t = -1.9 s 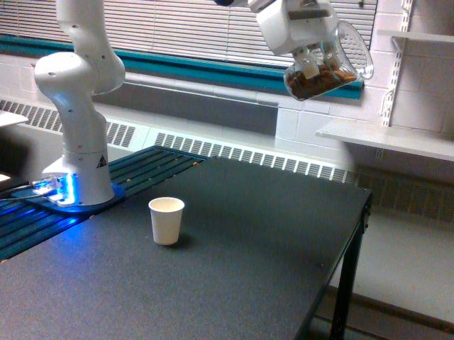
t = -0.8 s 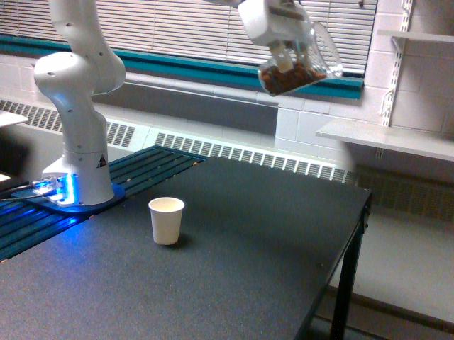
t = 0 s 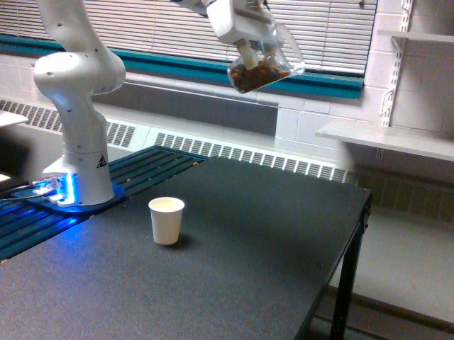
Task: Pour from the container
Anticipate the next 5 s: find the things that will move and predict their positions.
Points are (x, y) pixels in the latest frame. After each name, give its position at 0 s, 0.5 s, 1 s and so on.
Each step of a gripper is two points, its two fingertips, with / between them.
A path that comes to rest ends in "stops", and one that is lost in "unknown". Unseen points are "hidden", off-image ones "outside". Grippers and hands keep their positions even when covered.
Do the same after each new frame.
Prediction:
clear plastic container: (267, 59) (239, 62) (211, 67) (195, 78) (186, 89) (182, 97) (175, 99) (169, 100) (166, 103) (163, 104) (160, 106)
white robot gripper: (252, 67)/(273, 61) (223, 67)/(247, 62) (193, 73)/(221, 69) (177, 85)/(205, 84) (168, 94)/(196, 95) (164, 102)/(190, 102) (157, 104)/(184, 103) (151, 105)/(178, 104) (147, 108)/(175, 106) (144, 109)/(172, 107) (140, 110)/(169, 108)

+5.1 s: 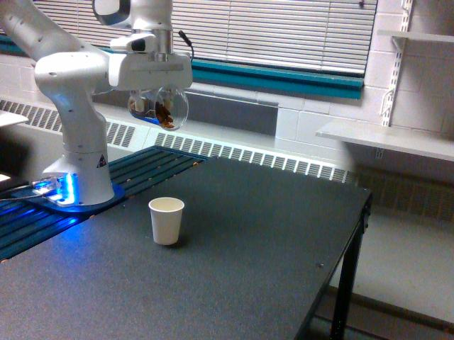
clear plastic container: (159, 106) (154, 110) (153, 117) (152, 122) (152, 123) stops
white robot gripper: (139, 110)/(168, 108) (134, 114)/(164, 112) (133, 120)/(163, 117) (133, 123)/(162, 120) (133, 124)/(162, 122) (132, 125)/(160, 123) (130, 125)/(159, 124) stops

